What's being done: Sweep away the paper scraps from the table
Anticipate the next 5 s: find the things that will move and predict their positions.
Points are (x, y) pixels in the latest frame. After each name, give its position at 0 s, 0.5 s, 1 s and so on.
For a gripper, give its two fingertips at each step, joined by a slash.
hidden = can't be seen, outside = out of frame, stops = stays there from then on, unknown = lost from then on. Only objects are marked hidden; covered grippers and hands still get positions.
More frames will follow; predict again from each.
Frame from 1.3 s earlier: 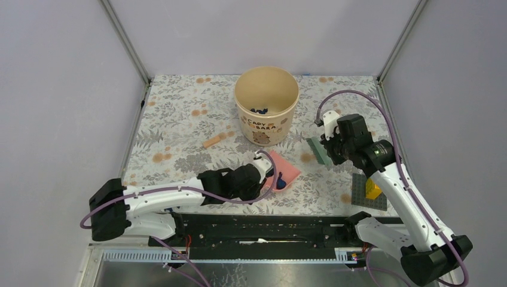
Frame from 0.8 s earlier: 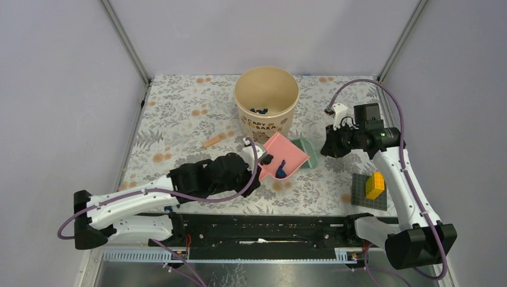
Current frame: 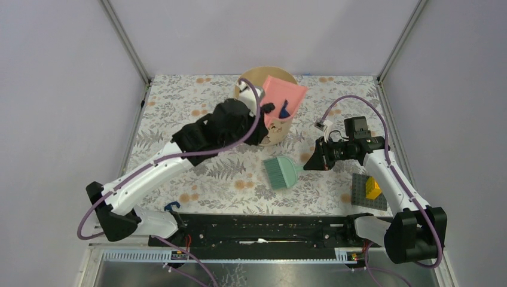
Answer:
pink dustpan: (280, 101) (278, 73) (279, 65) (288, 67) (282, 77) (259, 119) (242, 156) (238, 175) (245, 178) stops
green hand brush: (284, 171) (284, 171) (284, 171) (284, 171) (284, 171) (285, 178) (284, 185) stops
blue paper scrap: (284, 111) (272, 85) hidden hidden hidden hidden hidden hidden hidden hidden hidden
black paper scrap: (268, 108) (263, 86) hidden hidden hidden hidden hidden hidden hidden hidden hidden
robot's left gripper: (262, 129)/(268, 131) (268, 97)/(272, 96) (280, 93)/(278, 88) (281, 94)/(277, 90) (280, 105)/(280, 101) (248, 155)/(252, 154) (228, 188)/(233, 187) (223, 196)/(229, 196) (231, 197)/(237, 198) (229, 195)/(243, 198) (218, 158)/(242, 167)
robot's right gripper: (304, 167)/(305, 167) (304, 166)/(304, 166) (304, 166)/(304, 166) (304, 166)/(304, 166) (305, 166)/(305, 166) (305, 170)/(306, 170) (305, 173)/(305, 173) (303, 175)/(303, 175) (302, 173)/(303, 173) (300, 172)/(308, 171) (309, 150)/(327, 143)

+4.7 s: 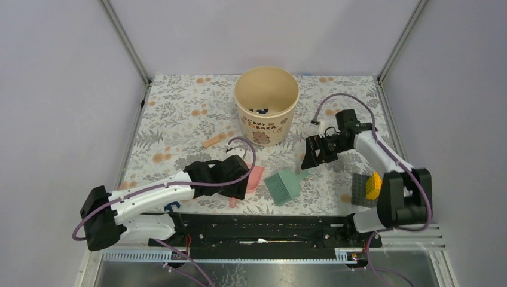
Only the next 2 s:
robot's left gripper: (227, 188)/(244, 192) (210, 150)/(235, 158) (197, 147)/(221, 149) (193, 144)/(217, 144) (194, 145)/(218, 145)
robot's right gripper: (302, 167)/(315, 163) (312, 139)/(332, 133) (326, 127)/(349, 127) stops

